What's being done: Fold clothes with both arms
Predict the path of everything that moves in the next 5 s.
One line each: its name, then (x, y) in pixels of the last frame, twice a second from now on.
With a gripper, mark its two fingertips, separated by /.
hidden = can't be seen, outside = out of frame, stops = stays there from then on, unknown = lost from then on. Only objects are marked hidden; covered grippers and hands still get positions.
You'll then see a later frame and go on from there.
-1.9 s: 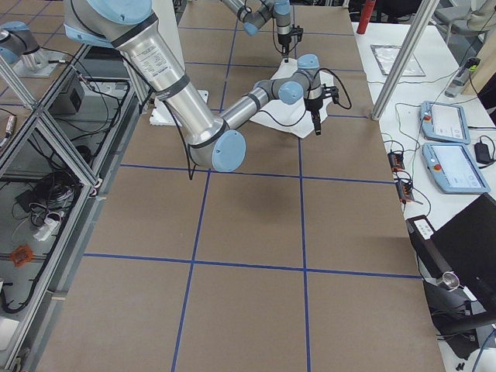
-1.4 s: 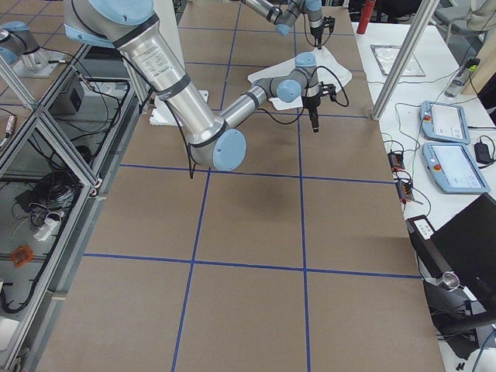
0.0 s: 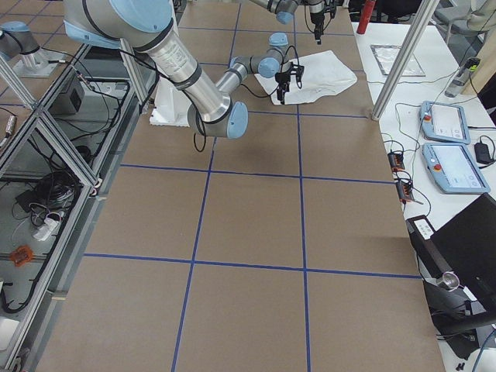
white cloth garment: (308, 78) (308, 78) (308, 78) (308, 78) (309, 79) (310, 79) (305, 85) (296, 94) (287, 104) (282, 106) (277, 108)
robot's right gripper: (287, 93)/(283, 104) (283, 96)/(278, 106) (280, 97)/(276, 106) (279, 98)/(276, 104) (278, 100)/(276, 103) (282, 101)/(281, 101) (286, 112)/(286, 113) (267, 121)/(267, 121) (241, 117)/(241, 118) (232, 116)/(232, 117) (239, 111)/(237, 119)

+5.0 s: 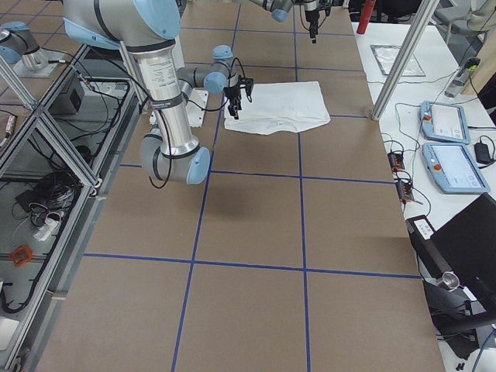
robot's right gripper: (240, 111)/(238, 119) (264, 103)/(262, 114) (276, 100)/(275, 109) (287, 106)/(287, 113) (288, 111)/(289, 117) (288, 115)/(289, 121) (287, 126)/(292, 128) (286, 118)/(291, 122) (269, 107)/(269, 113) (257, 109)/(257, 115) (252, 115)/(251, 120)

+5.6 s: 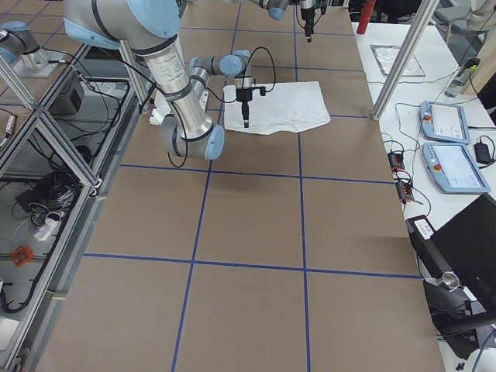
robot's left gripper: (311, 36)/(309, 44) (311, 36)/(309, 43) (296, 34)/(293, 40) (265, 45)/(264, 48) (243, 67)/(246, 71) (233, 82)/(237, 86) (229, 87)/(232, 91) stops
robot's right gripper: (246, 124)/(247, 128) (246, 122)/(248, 127) (246, 115)/(247, 127) (246, 119)/(245, 133) (246, 119)/(245, 134) (246, 120)/(245, 134) (246, 120)/(245, 134) (246, 120)/(245, 134) (245, 122)/(244, 136) (240, 119)/(234, 133) (234, 119)/(225, 130)

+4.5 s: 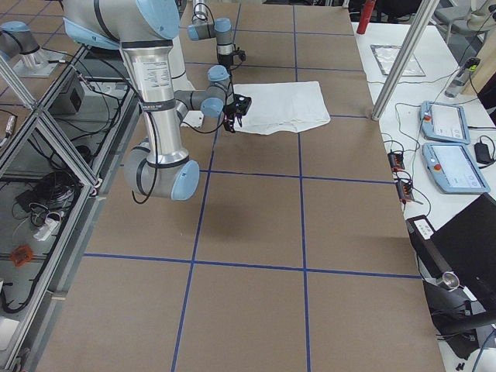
white cloth garment: (277, 108) (277, 108) (277, 108) (277, 108) (276, 107) (271, 106) (266, 104) (262, 103) (263, 104) (264, 104) (268, 105)
robot's left gripper: (229, 90)/(229, 91) (229, 90)/(229, 90) (229, 90)/(229, 90) (229, 90)/(229, 90) (229, 90)/(229, 90) (229, 90)/(229, 90) (225, 82)/(225, 82) (214, 62)/(214, 62) (232, 59)/(232, 59) (257, 59)/(257, 59) (272, 70)/(272, 70)
robot's right gripper: (240, 119)/(234, 133) (234, 119)/(225, 130) (235, 119)/(226, 129) (236, 120)/(228, 130) (234, 124)/(229, 130) (233, 126)/(232, 127) (232, 118)/(232, 119) (217, 96)/(216, 97) (230, 92)/(230, 92) (261, 91)/(260, 92) (281, 98)/(281, 98)

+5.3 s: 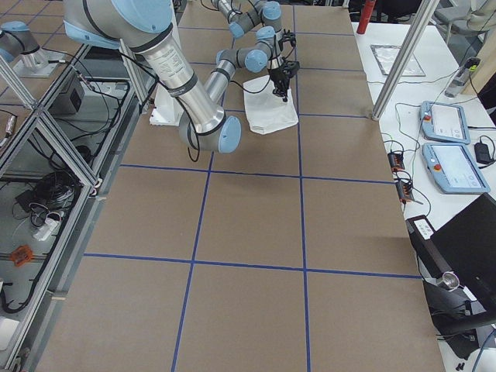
robot's left gripper: (279, 75)/(279, 75) (282, 78)/(282, 78) (286, 68)/(287, 74) (289, 60)/(289, 68) (289, 59)/(289, 68) (289, 59)/(289, 68) (287, 60)/(287, 69) (279, 73)/(280, 81) (279, 81)/(281, 87) (280, 83)/(282, 88) (277, 88)/(278, 93)
robot's right gripper: (286, 101)/(286, 102) (291, 107)/(291, 107) (294, 100)/(290, 107) (283, 95)/(278, 106) (279, 103)/(276, 113) (292, 113)/(292, 122) (312, 118)/(312, 127) (315, 109)/(316, 120) stops

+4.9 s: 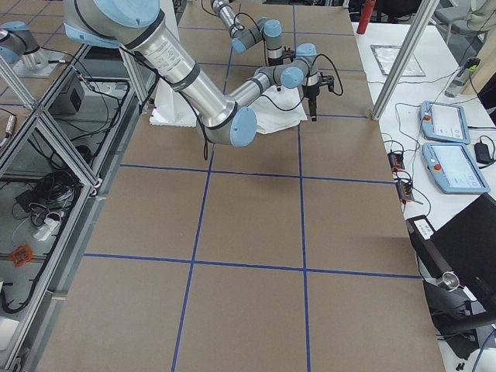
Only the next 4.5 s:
robot's left gripper: (278, 87)/(279, 92) (280, 90)/(281, 96) (292, 84)/(294, 90) (300, 76)/(302, 82) (304, 66)/(304, 72) stops
robot's right gripper: (314, 110)/(314, 121) (313, 110)/(314, 121) (313, 110)/(314, 121) (310, 109)/(310, 120) (301, 106)/(298, 115) (300, 106)/(296, 113) (298, 110)/(295, 114) (297, 113)/(297, 113) (300, 113)/(300, 114) (301, 117)/(301, 117)

